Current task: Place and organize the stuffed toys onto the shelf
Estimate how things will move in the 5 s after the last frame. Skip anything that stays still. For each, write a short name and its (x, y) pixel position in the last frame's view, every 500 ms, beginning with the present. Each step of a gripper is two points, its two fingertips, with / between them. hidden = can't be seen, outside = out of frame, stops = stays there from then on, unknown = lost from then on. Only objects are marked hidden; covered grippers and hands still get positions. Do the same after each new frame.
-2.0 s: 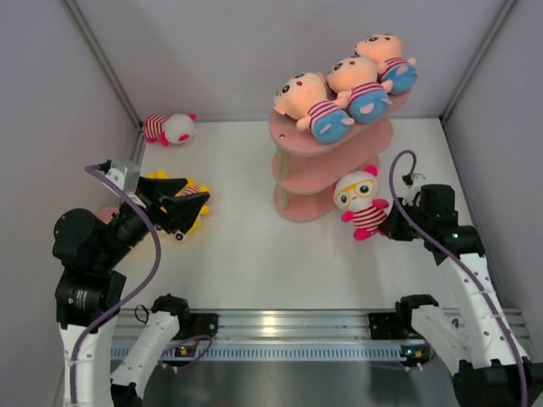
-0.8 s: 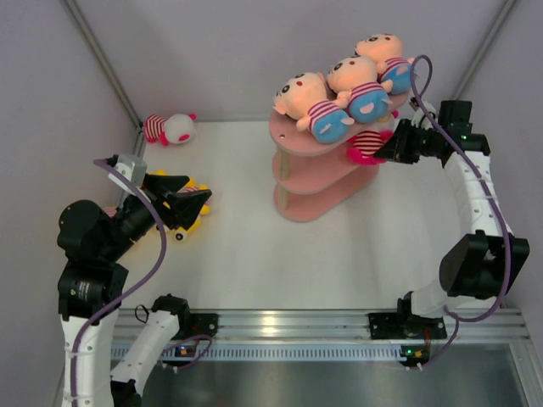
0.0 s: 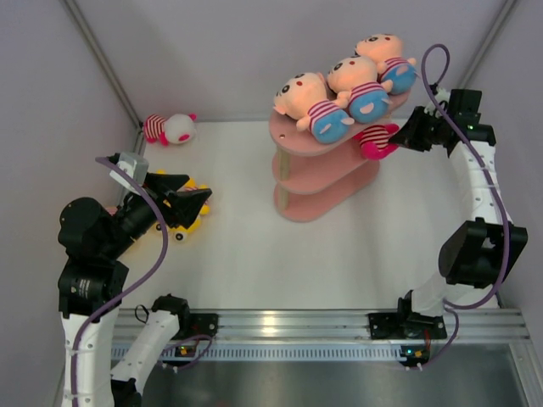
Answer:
white and pink plush with glasses: (170, 129) (170, 129) (170, 129) (170, 129) (170, 129) (170, 129) (170, 129) (161, 127) (145, 130) (193, 138) (199, 160)
robot's left gripper: (188, 176)/(209, 188) (188, 176)/(209, 189) (187, 175)/(209, 188) (183, 171)/(206, 184) (182, 172)/(203, 184) (192, 165)/(212, 179) (188, 129)/(208, 144) (175, 124)/(190, 138) (164, 123)/(164, 123) (195, 123)/(195, 123) (192, 137)/(192, 137)
robot's right gripper: (390, 142)/(392, 142) (385, 148)/(385, 148) (383, 139)/(384, 139) (380, 133)/(393, 136) (393, 125)/(415, 128) (410, 131)/(439, 134) (407, 144)/(441, 144) (402, 147)/(436, 146) (402, 148)/(437, 146) (393, 163)/(426, 159) (372, 190)/(397, 175)

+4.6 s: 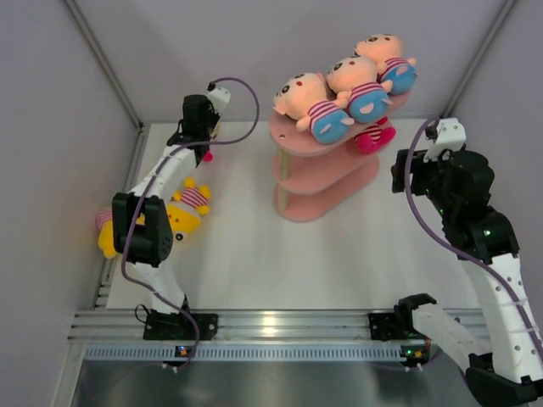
white and pink plush with glasses: (200, 139) (199, 163) (197, 186) (196, 198) (206, 199) (230, 220) (272, 262) (337, 229) (354, 197) (339, 167) (328, 191)
robot's left gripper: (199, 120)/(199, 120) (190, 144)/(190, 144) (160, 193)/(160, 193) (167, 200)/(167, 200) (170, 203)/(170, 203) (161, 208)/(190, 220) (142, 214)/(175, 221) (154, 213)/(183, 218) (170, 215)/(195, 214) (177, 211)/(201, 211) (178, 209)/(201, 209)
robot's right gripper: (393, 167)/(426, 162) (366, 192)/(389, 176) (269, 235)/(281, 205) (212, 236)/(233, 206) (225, 219)/(225, 219) (263, 239)/(264, 239) (309, 272)/(310, 272) (357, 266)/(358, 266) (379, 232)/(379, 232) (356, 201)/(357, 201) (351, 223)/(352, 222)

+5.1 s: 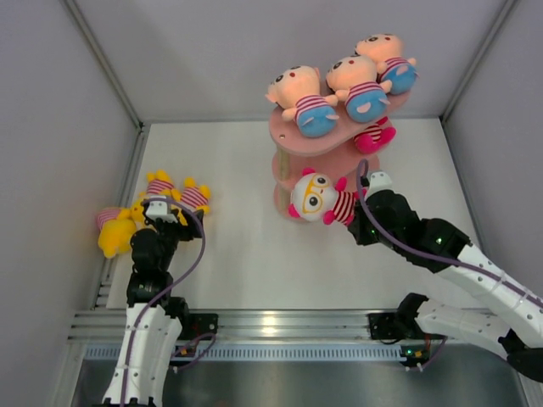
white and pink plush with glasses: (325, 199) (335, 173) (337, 153) (340, 139) stops
yellow striped frog plush: (186, 209) (186, 209) (186, 209) (186, 209) (186, 209) (186, 209) (186, 209) (186, 209) (186, 209) (188, 209) (202, 223)
robot's left gripper: (178, 209)/(202, 210) (179, 209)/(202, 210) (179, 209)/(202, 210) (179, 210)/(202, 210) (179, 210)/(202, 210) (179, 210)/(201, 210) (149, 192)/(175, 194) (128, 189)/(154, 197) (155, 211)/(177, 222) (178, 221)/(187, 226) (193, 219)/(193, 219)
robot's right gripper: (352, 225)/(352, 225) (352, 205)/(353, 205) (346, 180)/(346, 180) (351, 165)/(352, 165) (343, 170)/(348, 170) (342, 166)/(359, 167) (351, 174)/(370, 172) (353, 191)/(373, 188) (352, 203)/(372, 199) (352, 208)/(372, 204) (335, 223)/(351, 214)

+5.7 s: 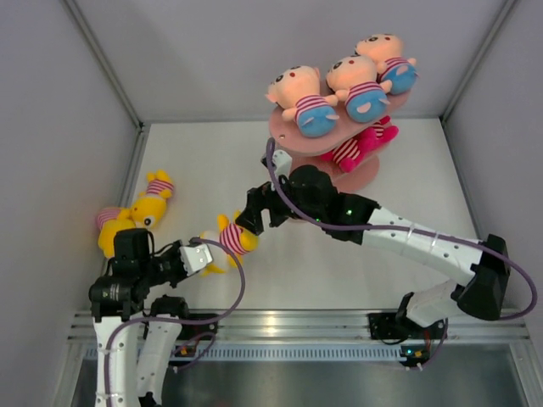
yellow striped frog plush: (223, 245) (248, 268) (296, 255) (344, 211) (353, 177) (348, 159) (351, 159) stops
yellow striped frog plush: (152, 200) (152, 200) (152, 200) (152, 200) (152, 200) (152, 200) (152, 200) (152, 201) (168, 205) (192, 214) (208, 248)
robot's left gripper: (201, 260)/(201, 260) (200, 261)/(202, 267) (178, 232)/(201, 255) (177, 221)/(205, 229) (176, 214)/(203, 220) (177, 215)/(204, 220) (154, 202)/(185, 207) (135, 203)/(163, 212) (152, 213)/(152, 213) (173, 232)/(173, 233) (188, 255)/(188, 255)
robot's right gripper: (236, 221)/(258, 206) (238, 248)/(239, 247) (314, 255)/(316, 255) (374, 205)/(375, 206) (369, 176)/(370, 177) (363, 156)/(366, 159) (375, 153)/(385, 164) (387, 145)/(400, 155) (368, 162)/(386, 166) (297, 212)/(315, 204) (233, 239)/(253, 233)

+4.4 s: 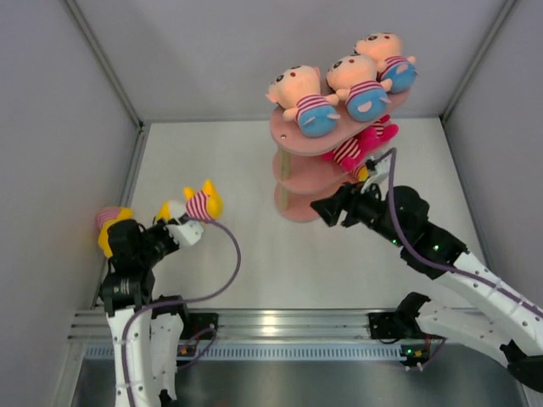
yellow striped frog plush: (190, 209) (208, 247) (239, 253) (288, 250) (336, 203) (325, 181) stops
yellow striped frog plush: (116, 231) (116, 231) (116, 231) (116, 231) (116, 231) (116, 231) (116, 231) (116, 231) (138, 220) (196, 207) (221, 214)
robot's left gripper: (171, 225)/(171, 225) (187, 254)/(187, 255) (185, 249)/(190, 260) (180, 239)/(194, 269) (178, 236)/(193, 264) (176, 236)/(192, 262) (142, 229)/(165, 247) (100, 236)/(126, 251) (128, 233)/(129, 233) (181, 223)/(181, 223) (211, 237)/(211, 237)
robot's right gripper: (313, 202)/(330, 197) (237, 238)/(257, 231) (226, 251)/(227, 251) (312, 250)/(314, 250) (349, 210)/(350, 211) (338, 186)/(339, 187) (334, 178)/(346, 191) (339, 179)/(356, 191) (348, 182)/(368, 190) (318, 222)/(338, 207) (275, 241)/(289, 217)

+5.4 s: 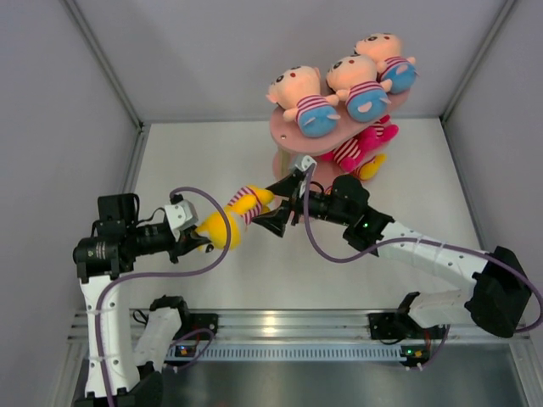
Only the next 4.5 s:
yellow striped frog plush: (233, 220) (232, 224) (275, 262) (302, 242) (321, 220) (315, 206) (310, 198) (308, 196) (305, 192) (299, 188)
robot's left gripper: (212, 237)/(212, 238) (210, 236)/(212, 241) (199, 220)/(213, 253) (197, 220)/(211, 253) (198, 222)/(211, 255) stops
robot's right gripper: (252, 218)/(264, 191) (252, 221)/(253, 220) (296, 260)/(296, 259) (331, 262)/(331, 262) (337, 234)/(337, 234) (325, 219)/(325, 220) (319, 212)/(319, 212) (315, 206)/(320, 214) (314, 205)/(314, 205) (307, 201)/(312, 207)

